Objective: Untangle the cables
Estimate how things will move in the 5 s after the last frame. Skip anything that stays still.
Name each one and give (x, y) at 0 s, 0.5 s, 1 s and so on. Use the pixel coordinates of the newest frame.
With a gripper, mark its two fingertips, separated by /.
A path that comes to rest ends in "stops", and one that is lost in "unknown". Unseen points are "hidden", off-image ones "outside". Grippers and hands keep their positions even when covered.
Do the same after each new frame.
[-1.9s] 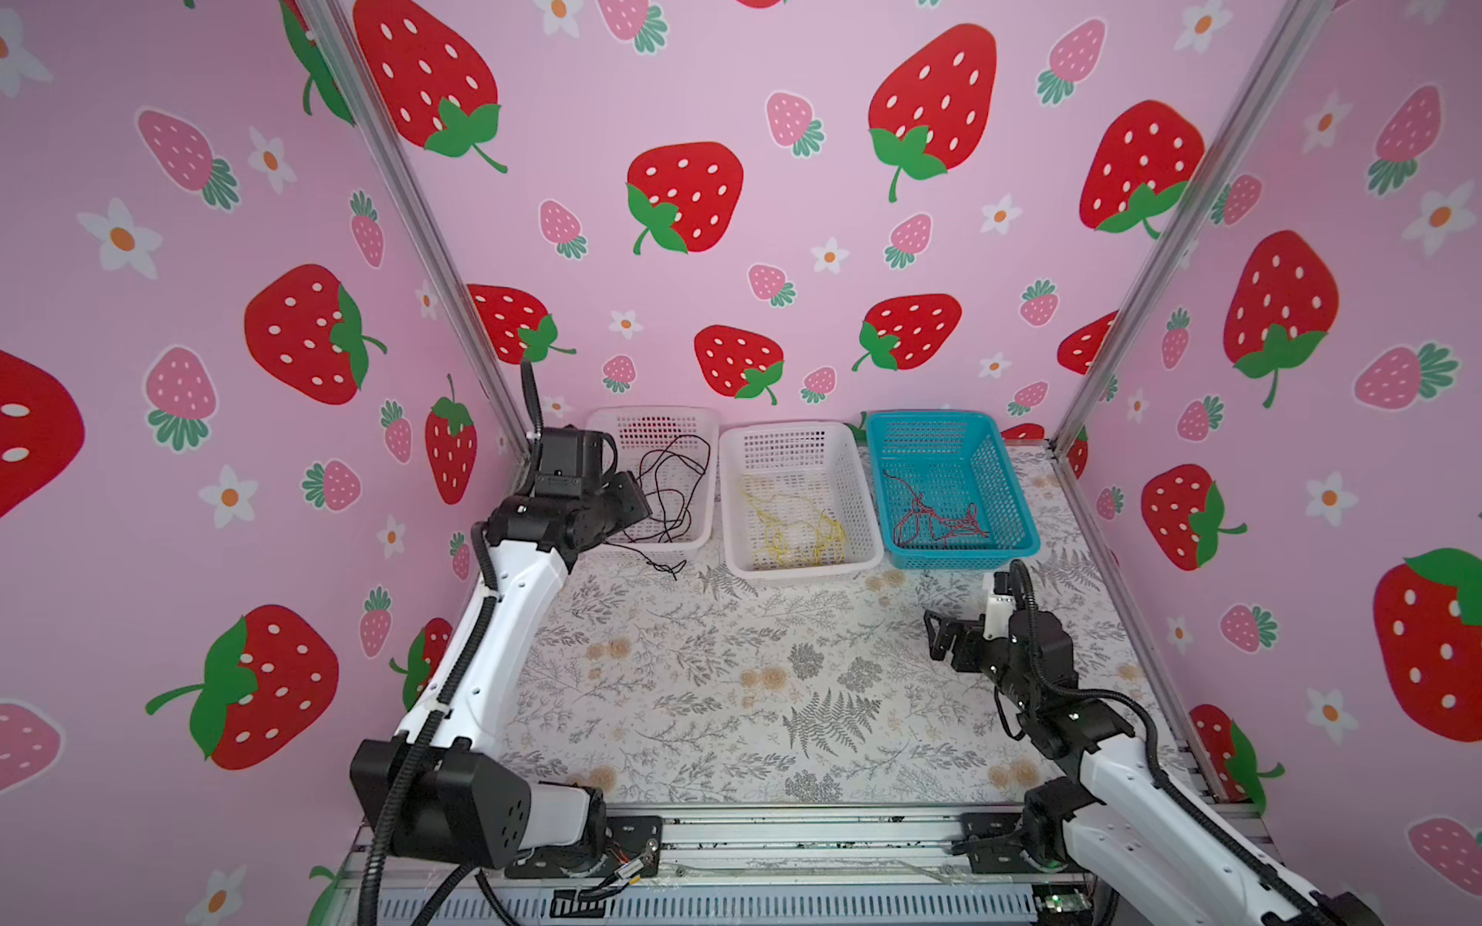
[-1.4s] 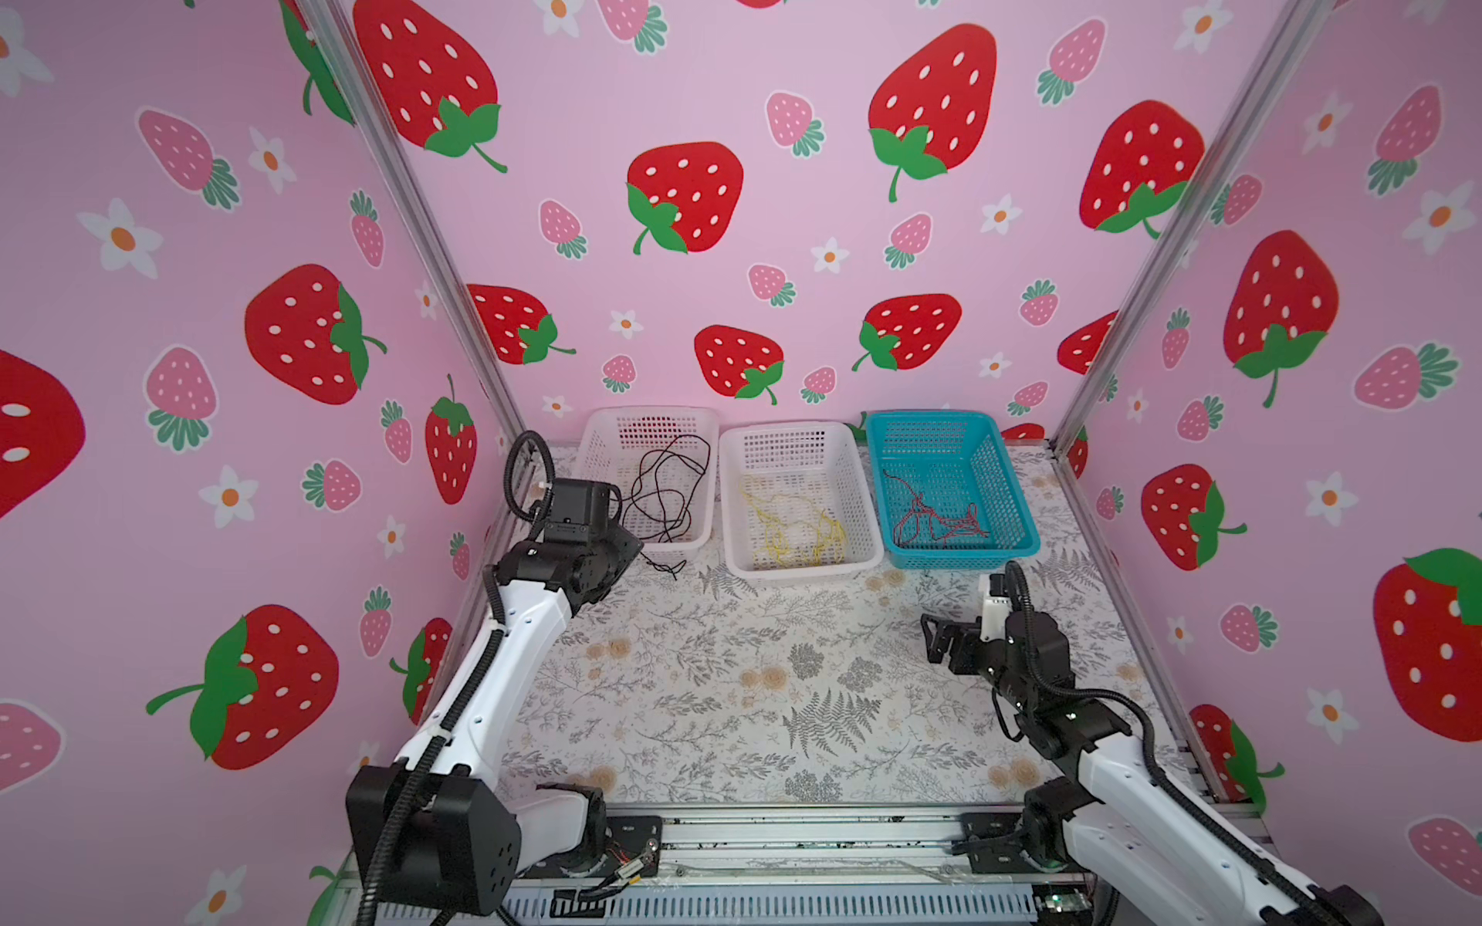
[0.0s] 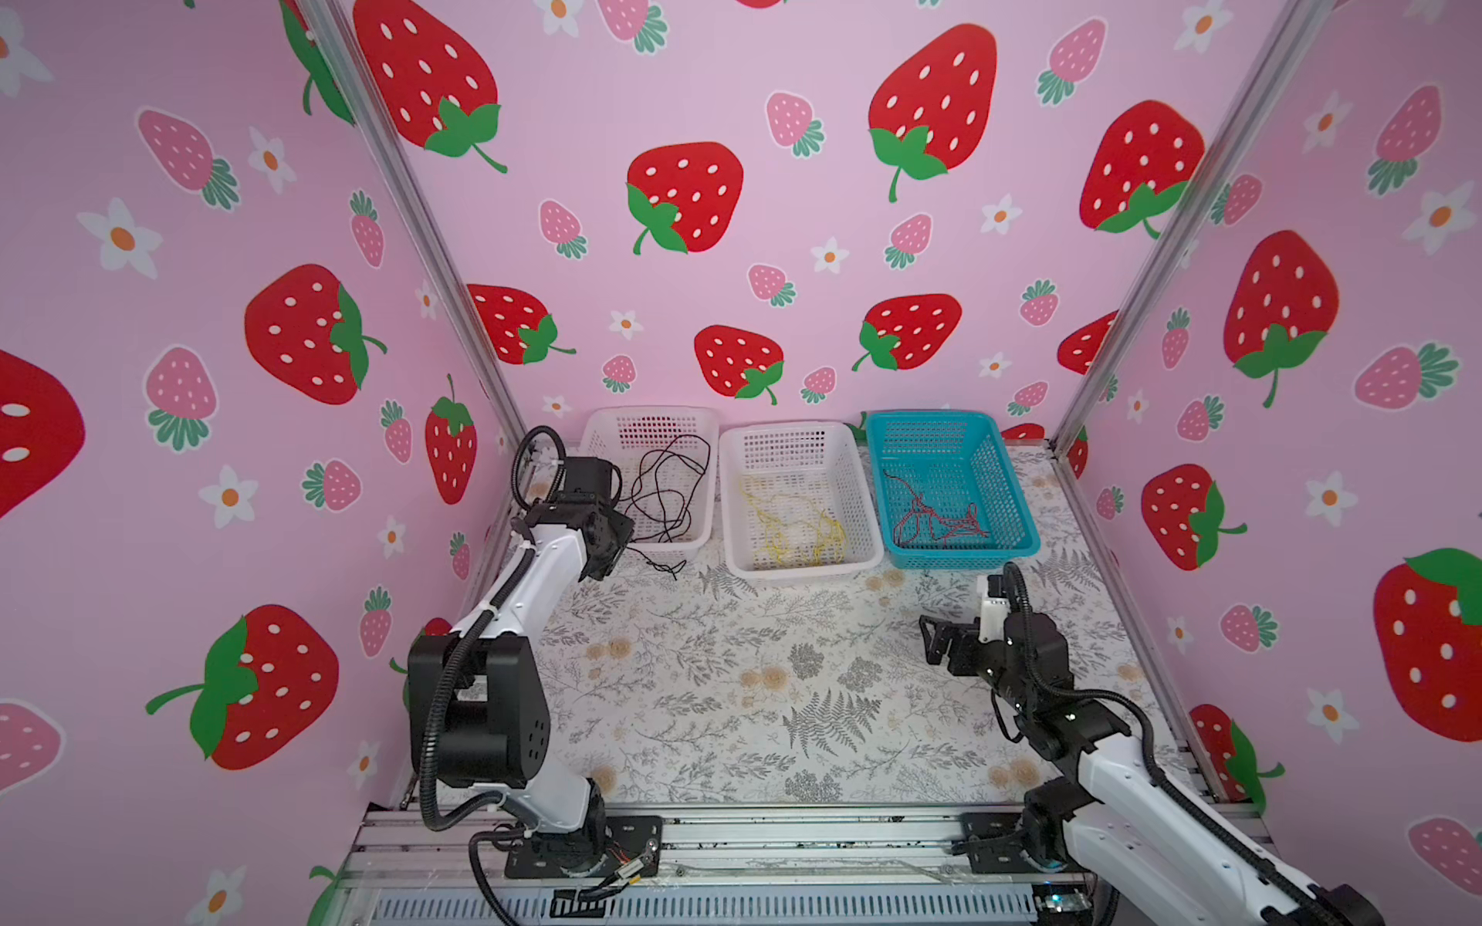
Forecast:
robot's left gripper: (606, 556)/(617, 538) (608, 550)/(616, 536) (609, 547)/(616, 536) (605, 539)/(614, 524) (609, 540)/(617, 529) (615, 535)/(617, 532) (617, 518)/(618, 517) (617, 481)/(618, 481) (616, 456)/(616, 455) (628, 501)/(628, 501) (628, 506)/(629, 505)

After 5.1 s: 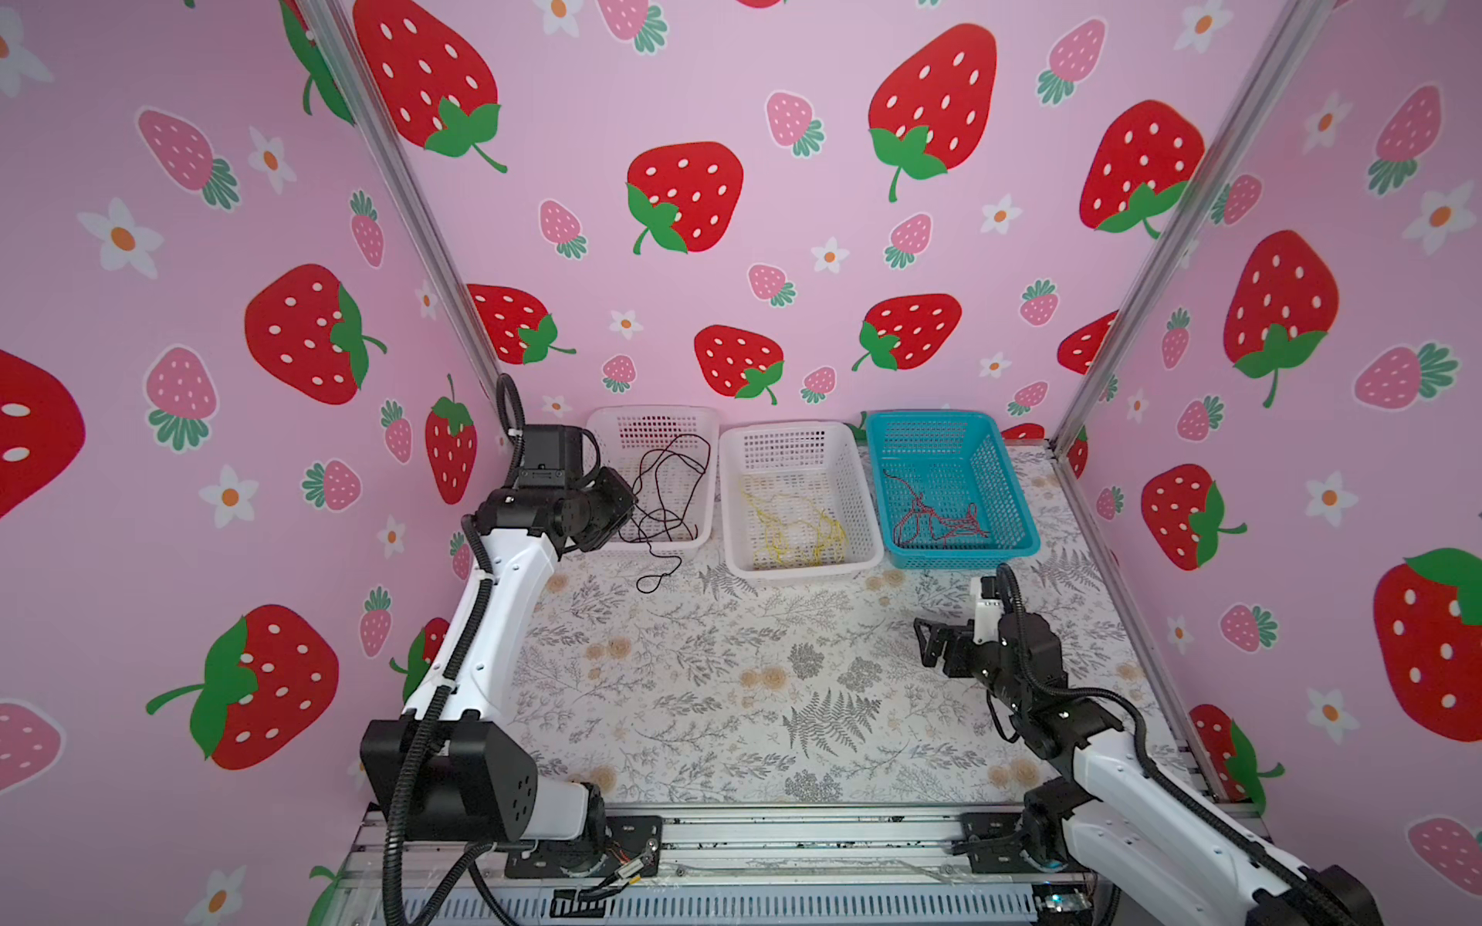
robot's left gripper: (631, 507)/(631, 506) (626, 455)/(627, 455) (624, 424)/(625, 423) (622, 415)/(623, 414) (633, 443)/(636, 442) (614, 431)/(642, 417) (624, 459)/(684, 451) (602, 531)/(667, 526) (609, 574)/(669, 568) (602, 586)/(663, 584) (597, 585)/(657, 580)
robot's right gripper: (916, 621)/(965, 624) (916, 621)/(964, 624) (916, 622)/(964, 624) (915, 622)/(964, 624) (914, 622)/(963, 625) (915, 623)/(964, 626) (922, 612)/(973, 616) (936, 561)/(990, 565) (968, 537)/(1034, 540) (998, 559)/(1061, 569) (995, 563)/(1057, 569)

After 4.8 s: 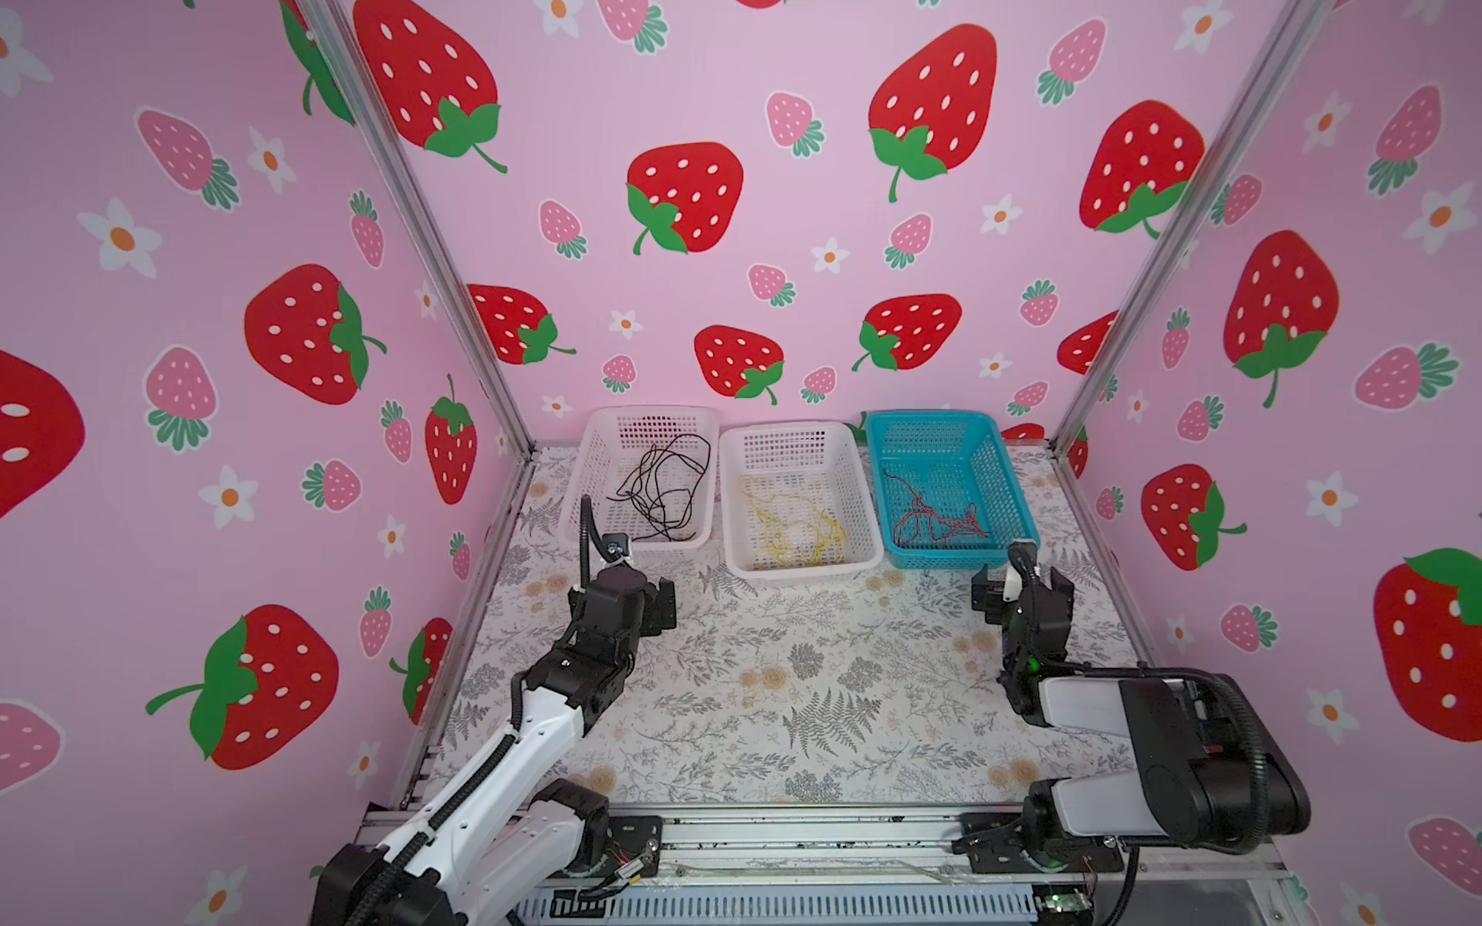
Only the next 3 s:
robot's left gripper: (600, 585)/(661, 583) (587, 588)/(647, 577) (575, 585)/(634, 569) (567, 582)/(622, 569) (577, 585)/(630, 575) stops

